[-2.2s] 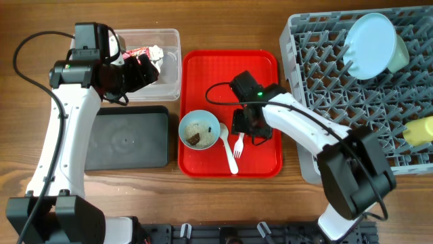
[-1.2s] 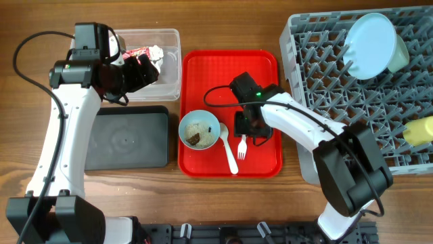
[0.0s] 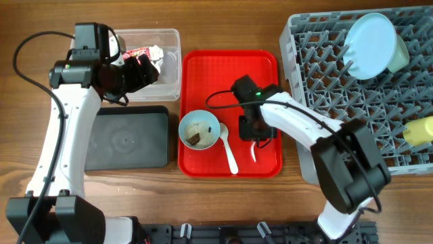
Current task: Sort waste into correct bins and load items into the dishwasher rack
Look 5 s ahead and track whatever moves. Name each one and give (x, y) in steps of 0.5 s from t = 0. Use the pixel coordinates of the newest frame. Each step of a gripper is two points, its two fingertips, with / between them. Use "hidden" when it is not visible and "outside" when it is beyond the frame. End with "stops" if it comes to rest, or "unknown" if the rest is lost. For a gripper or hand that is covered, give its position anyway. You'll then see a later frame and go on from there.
white plastic fork: (254, 138) (288, 126) (315, 117) (312, 117) hidden hidden (309, 122) stops
white plastic spoon: (228, 148) (228, 148) (228, 148) (228, 148) (228, 148) (228, 148) (228, 148) (234, 147) (244, 145) (247, 143) (262, 111)
robot's right gripper: (255, 137)/(256, 137) (303, 98)/(304, 97) (314, 114)/(315, 113) (295, 99)/(312, 98) (238, 131)/(256, 123) (225, 146)/(244, 135) (226, 150)/(245, 141) (232, 148)/(248, 141) (244, 143)/(246, 143) (247, 147)/(250, 146) (272, 107)/(274, 106)

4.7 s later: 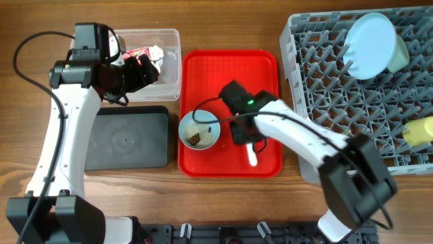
white plastic spoon: (248, 140) (272, 92) (246, 83) (246, 83) (246, 83) (250, 86) (261, 88) (298, 84) (323, 89) (312, 106) (309, 108)
robot's left gripper: (130, 87)/(158, 73) (130, 87)/(158, 73) (130, 87)/(158, 73) (130, 88)/(158, 73) (130, 87)/(158, 73) (130, 87)/(158, 73) (130, 87)/(158, 73) (130, 87)/(158, 73) (150, 89)/(181, 78) (185, 101)/(217, 96) (205, 118)/(238, 113)
robot's right gripper: (247, 136)/(250, 135) (303, 91)/(303, 91) (279, 81)/(296, 78) (241, 71)/(260, 70) (243, 77)/(260, 79) (250, 84)/(257, 85) (253, 87)/(255, 87) (272, 74)/(274, 73) (321, 85)/(324, 85) (307, 103)/(320, 102) (315, 89)/(333, 87)

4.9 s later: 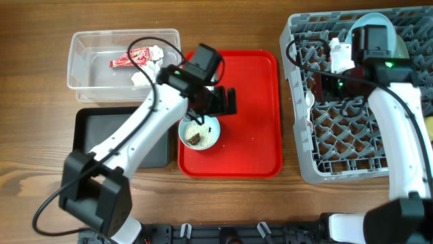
light blue bowl: (200, 129) (203, 129) (210, 127) (208, 127) (186, 119) (153, 118) (142, 117) (136, 115) (131, 111) (129, 110) (137, 112)
brown food scrap: (194, 139) (197, 138) (205, 136) (205, 135) (182, 127) (149, 122) (134, 130) (125, 141) (121, 146) stops
robot's left gripper: (203, 114)/(235, 109) (222, 126)/(243, 123) (229, 129)/(233, 128) (229, 125)/(230, 125) (208, 115)/(208, 115) (165, 103)/(165, 103) (138, 109)/(138, 109) (129, 102)/(129, 102) (126, 98)/(126, 98) (124, 96)/(124, 96) (129, 99)/(129, 99)

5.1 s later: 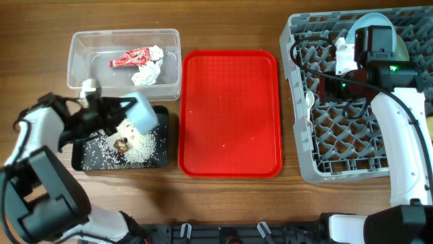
light blue bowl: (139, 113) (190, 101) (233, 95) (238, 100) (239, 98) (239, 98) (242, 98) (325, 19) hidden hidden hidden
robot's left gripper: (138, 100)/(138, 100) (207, 95)/(207, 95) (249, 99)/(249, 99) (238, 101)/(254, 105) (164, 99)/(192, 92) (132, 103)/(160, 88) stops
robot's right gripper: (318, 90)/(336, 89) (318, 90)/(336, 89) (318, 90)/(336, 89) (315, 88)/(335, 88) (272, 78)/(289, 75) (251, 92)/(265, 92) (259, 99)/(260, 99) (362, 18)/(362, 18) outside outside outside

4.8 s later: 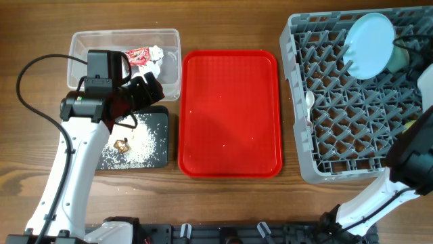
white plastic fork: (309, 122) (319, 133) (323, 138) (323, 138) (323, 138) (315, 132) (306, 123) (303, 119) stops
white plastic spoon: (309, 108) (317, 119) (320, 123) (320, 123) (320, 123) hidden hidden hidden (304, 105) stops
light blue bowl: hidden hidden hidden hidden (417, 76) (417, 81) (418, 87) stops
robot's left gripper: (132, 103)/(161, 88) (131, 102)/(161, 87) (131, 102)/(161, 87) (131, 102)/(161, 87) (131, 102)/(161, 87) (131, 102)/(161, 87) (131, 102)/(161, 86) (131, 103)/(161, 88) (128, 133)/(161, 122) (120, 143)/(154, 135) (119, 144)/(153, 137)
robot's right gripper: outside outside (416, 71)/(432, 75) (375, 92)/(381, 95) (330, 126)/(332, 127) (310, 121)/(312, 121) (304, 114)/(306, 114) (298, 96)/(319, 98) (299, 88)/(329, 88) (312, 121)/(352, 117) (312, 129)/(352, 125)

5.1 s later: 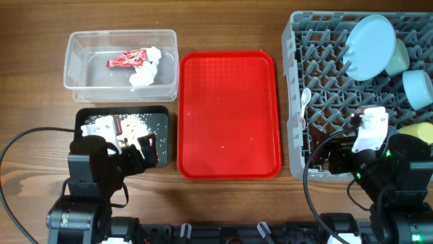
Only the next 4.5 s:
robot's left gripper: (119, 144)/(153, 137) (119, 145)/(153, 137) (119, 145)/(153, 137) (119, 145)/(153, 137) (119, 145)/(153, 137) (118, 145)/(152, 138) (116, 130)/(149, 127) stops
robot's right gripper: (312, 129)/(352, 125) (317, 119)/(360, 113) (305, 123)/(345, 115) (302, 127)/(339, 122) stops

